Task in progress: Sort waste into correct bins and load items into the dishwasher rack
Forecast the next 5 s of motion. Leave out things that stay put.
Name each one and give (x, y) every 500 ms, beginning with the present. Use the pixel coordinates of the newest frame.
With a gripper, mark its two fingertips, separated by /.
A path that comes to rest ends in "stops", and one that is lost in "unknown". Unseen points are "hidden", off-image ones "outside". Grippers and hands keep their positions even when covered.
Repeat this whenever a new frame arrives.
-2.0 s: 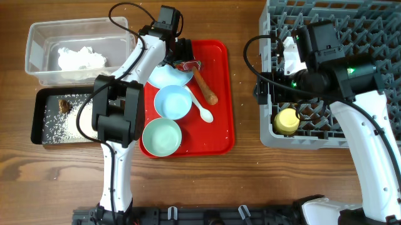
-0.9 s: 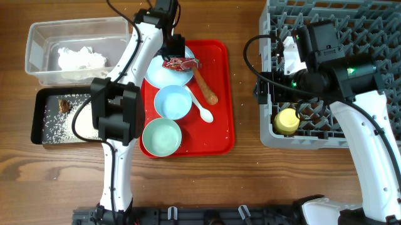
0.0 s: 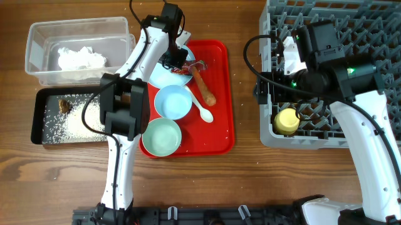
red candy wrapper: (187, 67) (182, 65) (176, 63) (176, 63) (174, 66) (175, 68) (172, 66) (171, 65) (171, 64) (170, 65) (166, 74)
robot's left gripper: (176, 65)/(176, 65) (157, 45)/(157, 45) (142, 33)/(162, 37) (162, 57)/(181, 48) (164, 63)/(183, 55) (171, 70)/(171, 70) (158, 54)/(166, 51) (157, 72)/(183, 66) (156, 70)/(182, 64) (156, 64)/(181, 58) (166, 69)/(167, 69)

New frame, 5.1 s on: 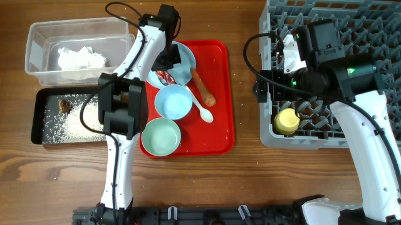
red candy wrapper: (165, 76) (136, 69) (107, 62) (84, 57) (84, 57) (84, 57) (84, 57) (84, 57) hidden hidden (84, 57)
orange carrot: (203, 87) (203, 87) (203, 87) (203, 87) (203, 87) (203, 87) (204, 84) (180, 76) (111, 75) (104, 93) (98, 111)
robot's left gripper: (167, 69)/(167, 69) (115, 25)/(115, 25) (74, 49)/(100, 32) (159, 57)/(189, 48) (200, 87)/(227, 80) (204, 89)/(217, 85) (209, 89)/(213, 88) (179, 72)/(184, 71) (95, 82)/(98, 79) (84, 121)/(90, 103) (74, 106)/(90, 77)

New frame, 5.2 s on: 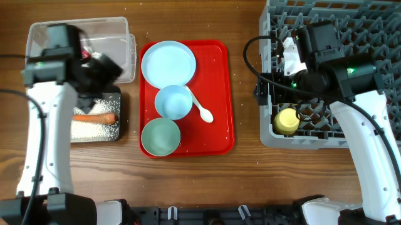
light blue bowl: (173, 103) (173, 103) (173, 103) (173, 103) (177, 104) (183, 106) (184, 107) (184, 106) (192, 98) (231, 57) (269, 25)
white plastic spoon: (199, 104) (199, 104) (199, 104) (199, 104) (200, 104) (202, 103) hidden hidden (204, 102) (206, 99) (208, 97)
robot's left gripper: (98, 99)/(121, 74) (151, 100)/(181, 98) (141, 101)/(172, 93) (107, 98)/(132, 77) (104, 95)/(128, 74) (96, 93)/(119, 72) (90, 92)/(114, 71) stops
robot's right gripper: (260, 92)/(296, 93) (254, 82)/(289, 85) (208, 77)/(237, 80) (186, 95)/(200, 97) (183, 105)/(193, 106) (184, 99)/(204, 102) (198, 108)/(211, 110) (202, 109)/(206, 110) (206, 106)/(206, 106) (229, 73)/(229, 73) (323, 13)/(323, 13)

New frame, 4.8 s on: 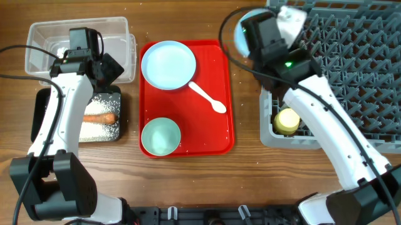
light blue bowl: (254, 32) (290, 13) (307, 7) (295, 21) (284, 33) stops
light green bowl: (161, 137) (161, 137) (161, 137) (161, 137) (161, 137) (161, 137) (161, 137) (164, 135) (177, 124) hidden hidden
robot's right gripper: (285, 39)/(285, 39) outside (314, 8)/(314, 8) (305, 14)/(305, 14) (271, 19)/(289, 12) (220, 40)/(242, 31) (182, 106)/(200, 105) (179, 124)/(188, 125) (198, 123)/(198, 124) (326, 61)/(326, 61) (317, 44)/(318, 44)

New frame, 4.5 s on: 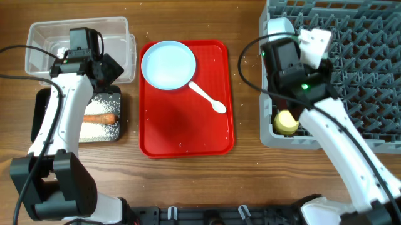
light green bowl: hidden hidden (305, 56) (307, 53) (310, 48) (309, 49) (309, 49) (308, 51) (308, 63) (310, 81) (312, 89)
robot's right gripper: (326, 61)/(326, 61) (317, 44)/(318, 44) (314, 46)/(314, 46) (305, 48)/(308, 45) (271, 54)/(287, 42) (307, 43)/(349, 52) (318, 60)/(332, 74) (312, 67)/(319, 75) (330, 66)/(330, 66) (328, 62)/(329, 63) (337, 89)/(352, 102)

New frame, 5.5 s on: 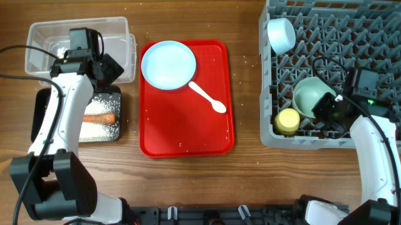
light green bowl: (314, 97) (327, 64) (325, 42) (310, 45) (305, 52) (306, 55) (307, 58) (303, 60) (296, 65) (286, 78) (283, 79)
robot's right gripper: (325, 114)/(329, 117) (351, 83)/(351, 83) (351, 40)/(352, 40) (319, 41)/(319, 41) (318, 46)/(319, 46) (322, 48)/(322, 48) (321, 49)/(321, 49) (317, 52)/(317, 52) (292, 58)/(301, 52) (269, 61)/(288, 50) (191, 76)/(216, 57)

